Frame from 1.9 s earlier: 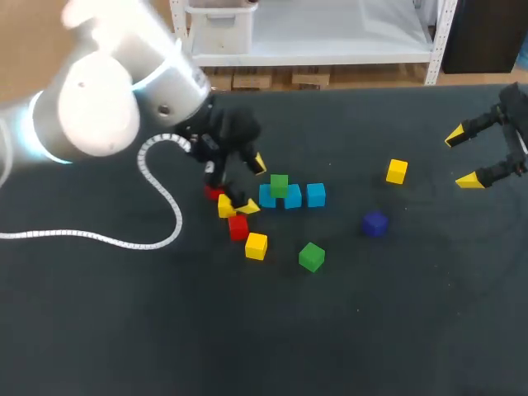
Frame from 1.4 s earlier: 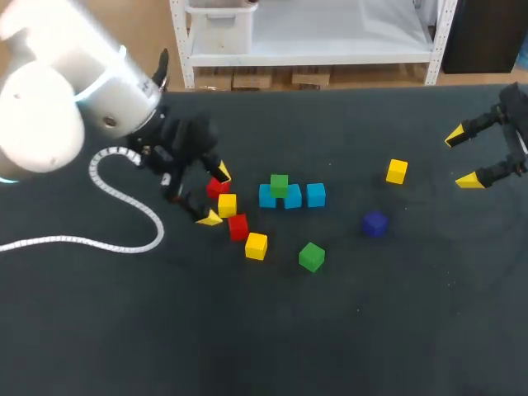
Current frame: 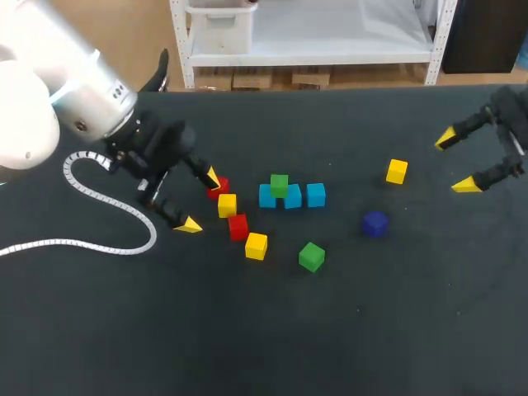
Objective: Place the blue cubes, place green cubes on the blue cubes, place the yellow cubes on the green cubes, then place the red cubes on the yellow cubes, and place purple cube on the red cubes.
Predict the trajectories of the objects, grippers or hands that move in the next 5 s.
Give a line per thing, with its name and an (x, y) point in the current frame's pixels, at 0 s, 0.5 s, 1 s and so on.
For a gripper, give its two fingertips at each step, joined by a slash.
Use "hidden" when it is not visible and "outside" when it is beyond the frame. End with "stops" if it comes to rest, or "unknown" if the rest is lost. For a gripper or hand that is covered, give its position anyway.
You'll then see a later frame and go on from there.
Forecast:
green cube: (312, 257) (312, 257) (312, 257) (312, 257) (312, 257) (312, 257) (312, 257) (312, 251) (321, 218) (329, 213) (334, 204)
robot's right gripper: (455, 187)/(441, 148) (411, 205)/(377, 166) (377, 249)/(330, 219) (348, 252)/(301, 227) (343, 263)/(298, 238) (334, 262)/(294, 236) (323, 258)/(303, 245) (321, 251)/(308, 241) (331, 223)/(323, 210) (341, 218)/(336, 204) (343, 206)/(339, 192)

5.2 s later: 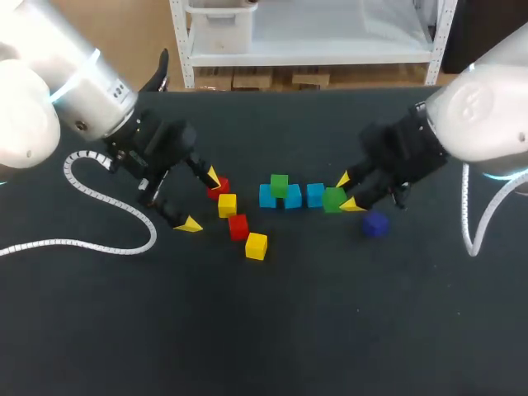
green cube: (335, 200) (329, 192) (317, 185) (310, 181) (306, 182) stops
robot's right gripper: (343, 206)/(339, 192) (337, 199)/(334, 184) (325, 193)/(323, 179) (319, 187)/(317, 174) (314, 187)/(312, 174) stops

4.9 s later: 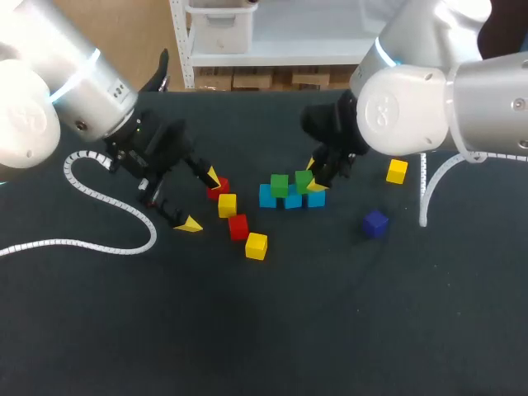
robot's right gripper: (312, 188)/(311, 175) (312, 197)/(310, 168) (311, 197)/(308, 163) (307, 188)/(306, 174) (308, 186)/(307, 174) (309, 188)/(308, 176) (310, 192)/(308, 173) (315, 189)/(314, 154) (344, 187)/(346, 150) (395, 190)/(389, 153) (444, 193)/(440, 155)

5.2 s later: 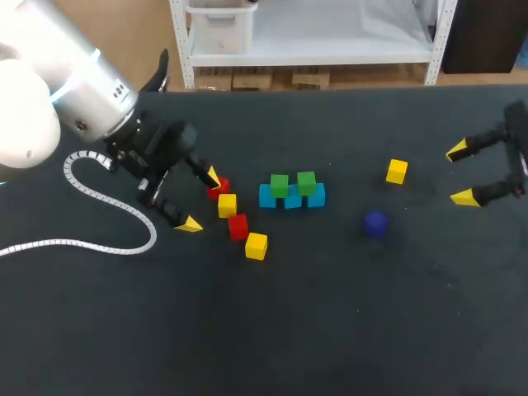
yellow cube: (257, 247) (257, 247) (257, 247) (257, 247) (257, 247) (257, 247) (257, 247) (257, 246) (259, 239) (268, 216) (276, 192)
robot's left gripper: (217, 188)/(199, 227) (217, 188)/(199, 227) (227, 197)/(208, 237) (263, 216)/(245, 256) (262, 225)/(248, 264) (253, 228)/(242, 264) (256, 233)/(247, 263) (257, 235)/(251, 254) (258, 230)/(254, 244) (249, 201)/(246, 215) (263, 181)/(260, 195)
robot's right gripper: (453, 198)/(450, 158) (464, 198)/(461, 159) stops

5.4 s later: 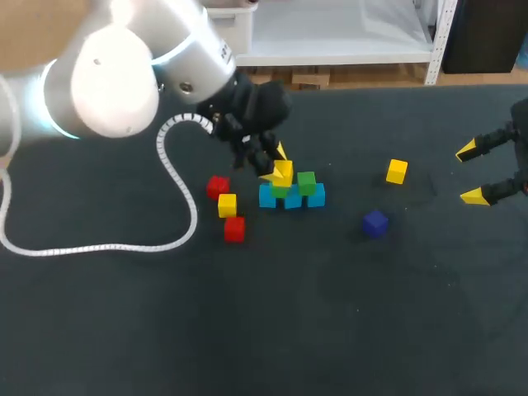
yellow cube: (283, 173) (297, 167) (295, 168) stops
robot's left gripper: (281, 162)/(278, 176) (296, 156)/(293, 169) (293, 159)/(292, 171) (291, 161)/(291, 174) stops

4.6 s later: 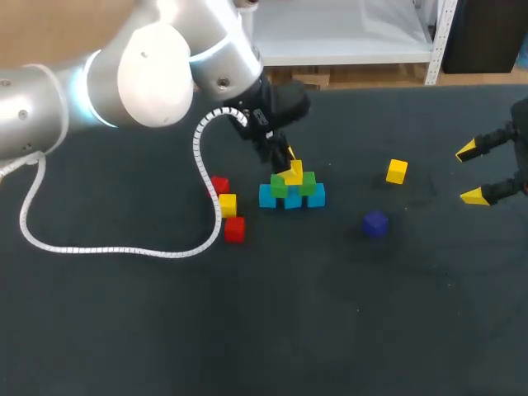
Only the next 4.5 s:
robot's left gripper: (290, 163)/(291, 175) (290, 163)/(291, 175) (290, 163)/(291, 174) (290, 161)/(291, 176) (286, 152)/(286, 186) (252, 161)/(252, 196) (233, 181)/(232, 210) (227, 184)/(224, 213) (233, 186)/(230, 205) (233, 187)/(229, 207)

